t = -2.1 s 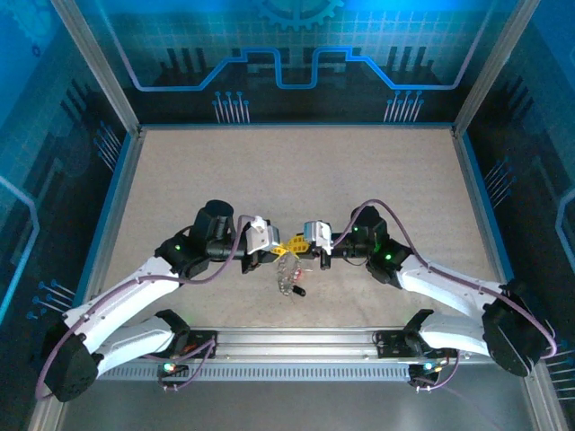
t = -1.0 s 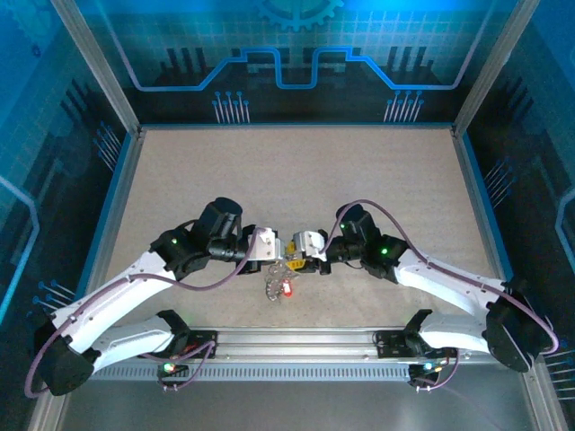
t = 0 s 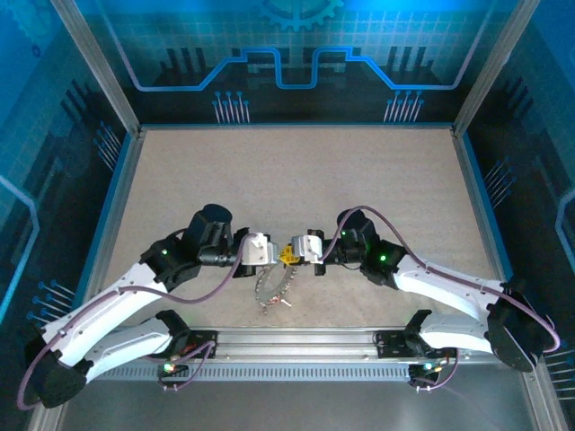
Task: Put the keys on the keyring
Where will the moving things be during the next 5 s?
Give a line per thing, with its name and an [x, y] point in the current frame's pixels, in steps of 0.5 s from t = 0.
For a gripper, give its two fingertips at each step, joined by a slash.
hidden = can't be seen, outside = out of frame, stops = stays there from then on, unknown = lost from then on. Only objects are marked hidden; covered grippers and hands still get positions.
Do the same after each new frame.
large metal keyring with tagged keys: [275, 277] [287, 266] [287, 268] [286, 267] [283, 267] [281, 267] stops
robot's left gripper: [278, 255]/[278, 256] [268, 244]/[271, 269] [280, 251]/[281, 260] [283, 252]/[283, 252] [277, 247]/[277, 247] [273, 252]/[273, 252] [275, 252]/[275, 253] [274, 252]/[274, 252] [268, 247]/[270, 260] [276, 246]/[276, 247] [271, 248]/[271, 249]
robot's right gripper: [282, 255]/[282, 255] [287, 255]/[287, 255] [287, 252]/[287, 252] [286, 251]/[286, 251] [285, 252]/[286, 243] [284, 254]/[285, 244] [279, 253]/[280, 245] [279, 251]/[279, 251] [281, 250]/[281, 250] [280, 246]/[280, 245] [279, 251]/[279, 245]

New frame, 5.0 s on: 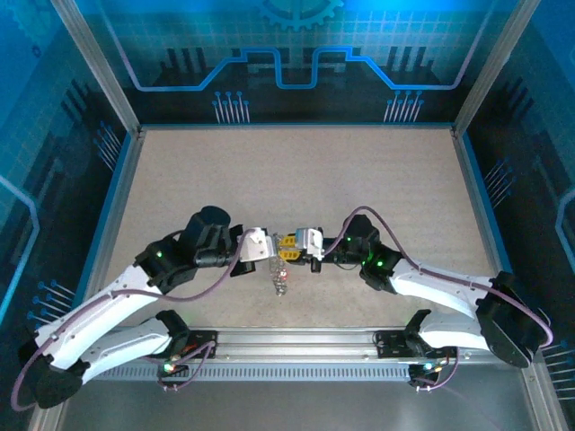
large metal keyring with tagged keys: [278, 265] [275, 266] [273, 269] [273, 268] [277, 264] [275, 267] [272, 269] [270, 271] stops
robot's left gripper: [271, 248]/[271, 249] [268, 254]/[268, 254] [268, 253]/[268, 253] [268, 248]/[269, 254] [260, 233]/[266, 252] [269, 232]/[274, 246] [270, 244]/[270, 245] [268, 248]/[269, 252] [266, 253]/[266, 253] stops
robot's right gripper: [279, 251]/[279, 245] [279, 254]/[279, 245] [275, 254]/[276, 249] [276, 250]/[276, 250] [279, 246]/[279, 245] [278, 245]/[278, 245] [274, 246]/[275, 245] [272, 252]/[272, 252] [272, 253]/[273, 246] [272, 256]/[273, 247] [268, 255]/[268, 254]

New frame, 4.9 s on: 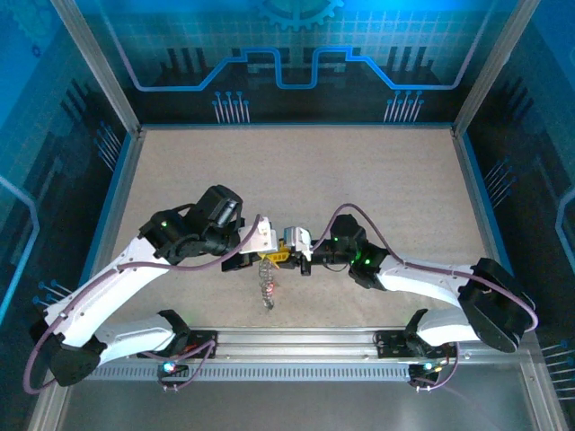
large metal keyring with tagged keys: [266, 272] [266, 268] [266, 267] [266, 266] [266, 267] [266, 270] [264, 269] [261, 272] [257, 273] [252, 274] [259, 270]
robot's left gripper: [263, 253]/[263, 254] [260, 248]/[261, 256] [264, 247]/[265, 252] [263, 249]/[263, 250] [262, 249]/[263, 257] [261, 252]/[262, 255] [260, 256]/[260, 256] [259, 254]/[259, 254] [258, 256]/[258, 256] [255, 256]/[255, 256] [254, 240]/[258, 261]

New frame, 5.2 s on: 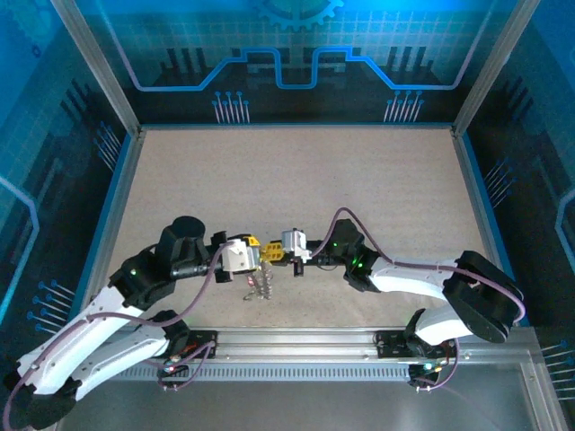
robot's left gripper: [259, 245]/[261, 258] [261, 253]/[261, 254] [259, 257]/[259, 257] [258, 253]/[258, 253] [258, 250]/[258, 251] [248, 248]/[250, 259] [252, 253]/[253, 258] [252, 254]/[252, 255] [252, 242]/[256, 262] [251, 240]/[254, 253] [244, 246]/[248, 270]

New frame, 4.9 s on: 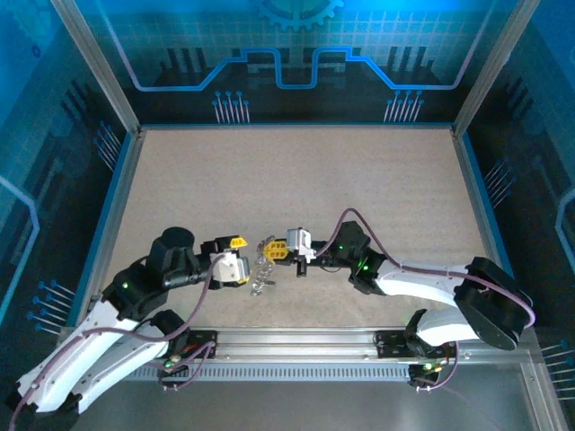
robot's left gripper: [247, 245]/[251, 269] [254, 239]/[257, 254] [264, 247]/[265, 260] [266, 252]/[266, 257] [262, 245]/[262, 246] [258, 244]/[258, 245] [256, 248]/[256, 249] [256, 248]/[256, 248] [258, 251]/[258, 251] [258, 250]/[258, 250] [260, 243]/[260, 244]
robot's right gripper: [265, 251]/[265, 251] [268, 251]/[268, 250] [269, 250]/[269, 250] [269, 253]/[269, 253] [270, 248]/[270, 246] [269, 247]/[270, 239] [274, 246]/[276, 230] [262, 272]/[263, 246] [266, 267]/[270, 245] [271, 266]/[276, 241] [269, 265]/[275, 249]

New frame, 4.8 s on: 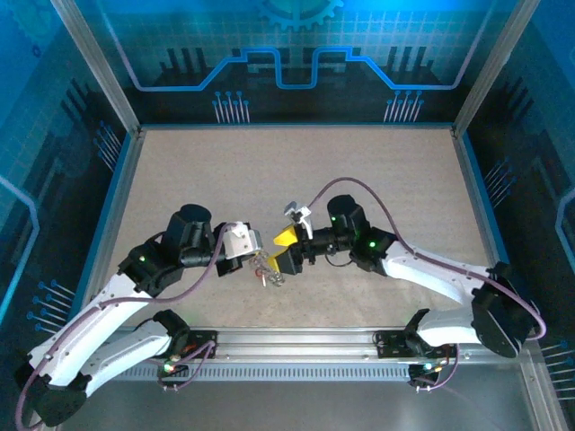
large metal keyring with tagged keys: [264, 263] [264, 260] [268, 269] [272, 278] [278, 275] [265, 267] [265, 267] [265, 267] [265, 267] [268, 260] [284, 236]
robot's left gripper: [259, 246]/[259, 246] [260, 243]/[260, 243] [260, 241]/[260, 241] [251, 226]/[259, 249] [235, 218]/[251, 242] [218, 218]/[241, 222] [217, 251]/[232, 243] [221, 265]/[226, 260] [225, 274]/[230, 265] [221, 269]/[233, 252] [223, 261]/[236, 244]
robot's right gripper: [269, 261]/[275, 242] [263, 271]/[267, 260] [260, 271]/[260, 267] [261, 264]/[262, 260] [267, 255]/[269, 247] [285, 255]/[287, 238] [264, 276]/[259, 262] [258, 272]/[253, 258] [258, 282]/[257, 262] [262, 287]/[264, 265] [306, 250]/[314, 231]

